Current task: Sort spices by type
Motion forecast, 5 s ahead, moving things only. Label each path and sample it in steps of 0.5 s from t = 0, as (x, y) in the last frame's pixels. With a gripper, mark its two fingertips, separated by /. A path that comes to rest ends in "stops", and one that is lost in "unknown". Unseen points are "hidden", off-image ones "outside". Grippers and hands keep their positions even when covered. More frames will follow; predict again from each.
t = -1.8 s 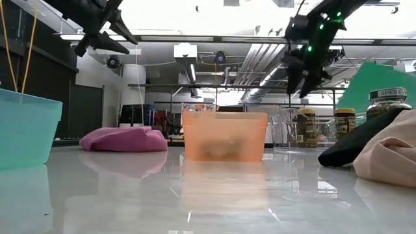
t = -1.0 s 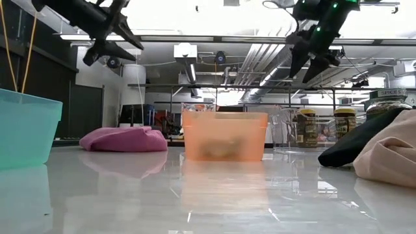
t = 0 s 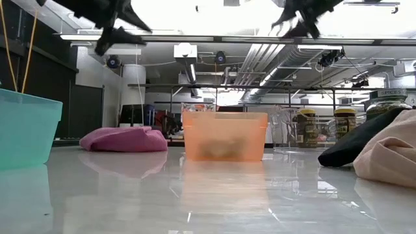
yellow-lidded spice can with metal base: hidden hidden hidden hidden hidden hidden hidden hidden (116, 115) (179, 146) (189, 147)
robot's left gripper: (147, 44)/(151, 34) outside outside outside outside outside (10, 39)/outside outside outside (159, 8)/outside (129, 3)/outside
robot's right gripper: (269, 28)/(278, 39) (262, 12)/(269, 28) (262, 9)/(270, 29) (263, 7)/(270, 27) (263, 3)/(270, 23) (265, 5)/(271, 25) (265, 6)/(271, 25) (265, 6)/(272, 25) outside/(278, 17) outside/(274, 17) (276, 6)/(302, 52)

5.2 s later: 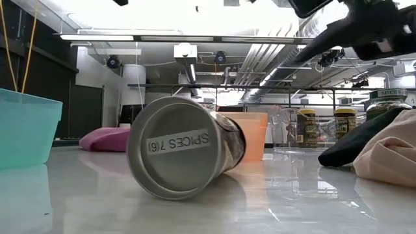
yellow-lidded spice can with metal base: (185, 147) (188, 147) (183, 147) (188, 147) (185, 148) (204, 111) (263, 72) (297, 85) (304, 99) (297, 112) (295, 118)
robot's left gripper: (129, 6)/outside (127, 37)/(114, 31) (112, 35)/(101, 22) (92, 59)/(80, 47) (90, 59)/(79, 46) (92, 59)/(79, 47) (144, 34)/(141, 15) (193, 21)/(199, 1) (244, 42)/(250, 21) (242, 34)/(249, 17) (230, 41)/(237, 28)
robot's right gripper: (246, 7)/(287, 62) (166, 83)/(225, 106) (185, 84)/(259, 96) (177, 93)/(240, 103) (165, 148)/(237, 158) (191, 151)/(238, 155) (239, 65)/(263, 67) (288, 86)/(303, 90) (289, 92)/(299, 94) (280, 103)/(291, 105) (283, 109)/(296, 110)

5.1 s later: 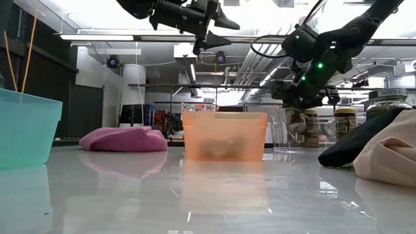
yellow-lidded spice can with metal base: (294, 119) (294, 112) (292, 109) (292, 110) (295, 112) (300, 114) (303, 105) (315, 105) (315, 112) (311, 112) (299, 109)
yellow-lidded brown spice can: (309, 129) (311, 129) (311, 129) (312, 129) (316, 129) (322, 129) (325, 129) stops
robot's left gripper: (230, 41)/(238, 28) (230, 43)/(237, 29) (232, 42)/(239, 27) (233, 40)/(240, 26) (233, 44)/(240, 30) (234, 46)/(241, 31) (234, 46)/(241, 31) (234, 46)/(241, 31) (234, 47)/(241, 32) (234, 47)/(241, 32) (229, 57)/(237, 44)
robot's right gripper: (284, 109)/(296, 110) (282, 101)/(294, 100) (281, 101)/(293, 101) (281, 100)/(292, 101) (283, 103)/(295, 103) (288, 109)/(299, 108) (287, 99)/(299, 98) (306, 100)/(318, 99) (305, 108)/(317, 108) (301, 102)/(313, 102) (281, 97)/(292, 100)

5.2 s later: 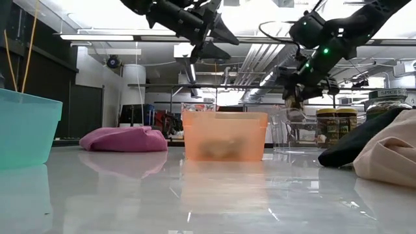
yellow-lidded spice can with metal base: (294, 108) (297, 117) (295, 128) (294, 128) (292, 129) (292, 129) (292, 129) (297, 129) (305, 128) (311, 128) (311, 128)
robot's left gripper: (229, 56)/(237, 43) (228, 57)/(235, 45) (228, 57)/(235, 45) (228, 57)/(235, 45) (226, 59)/(234, 47) (226, 60)/(234, 47) (226, 60)/(234, 47) (226, 60)/(234, 47) (226, 60)/(234, 47) (205, 48)/(212, 36) (198, 43)/(205, 30)
robot's right gripper: (284, 98)/(295, 101) (286, 111)/(299, 112) (283, 114)/(301, 114) (271, 95)/(288, 96) (277, 95)/(278, 95) (272, 108)/(272, 108) (278, 112)/(278, 112) (285, 114)/(285, 114) (298, 117)/(298, 117) (259, 83)/(259, 83) (245, 109)/(256, 109)

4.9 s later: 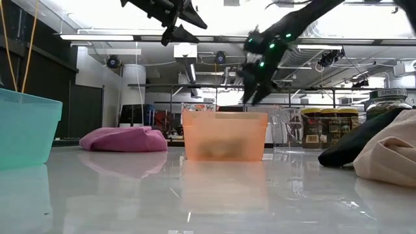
green-lidded glass spice jar: hidden hidden hidden (250, 121) (230, 86) (213, 40) (206, 21) (200, 14) (195, 8) (131, 13) (55, 0)
robot's left gripper: (199, 41)/(205, 28) (198, 43)/(205, 29) (199, 42)/(206, 27) (196, 20)/(198, 1) (174, 30)/(172, 12) (182, 20)/outside (199, 5)/outside (191, 24)/(192, 2) (192, 25)/(192, 12) (133, 31)/(131, 19) (62, 14)/outside
robot's right gripper: (244, 104)/(252, 105) (242, 116)/(255, 116) (248, 127)/(261, 127) (248, 129)/(257, 129) (223, 81)/(230, 86) (214, 24)/(215, 36) outside/(210, 13) outside/(203, 6) outside/(200, 3) outside/(208, 23) outside/(195, 17)

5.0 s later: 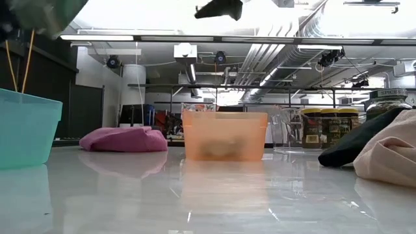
green-lidded glass spice jar: (55, 0) (6, 42) (11, 68) (16, 89) (21, 93) (21, 94) (19, 101) (18, 108) (18, 109) (18, 109) (31, 112)
teal plastic bin: (23, 129) (23, 129) (24, 129) (25, 129) (27, 129) (28, 129) (31, 129) (34, 129) (35, 129) (35, 129) (39, 129)
robot's left gripper: (62, 14)/outside outside outside (14, 113)/(0, 108) (22, 117)/(11, 112) (22, 116)/(11, 112) (44, 120)/(34, 115) (43, 126)/(31, 126) (9, 95)/outside outside (8, 119)/(8, 119)
robot's right gripper: outside/(195, 17) outside/(172, 5) outside/(123, 0) outside (41, 19)/(41, 19) (48, 44)/(48, 44) (49, 46)/(49, 46) (57, 53)/(57, 53) (67, 52)/(67, 52) (116, 41)/(116, 41) (124, 40)/(124, 40)

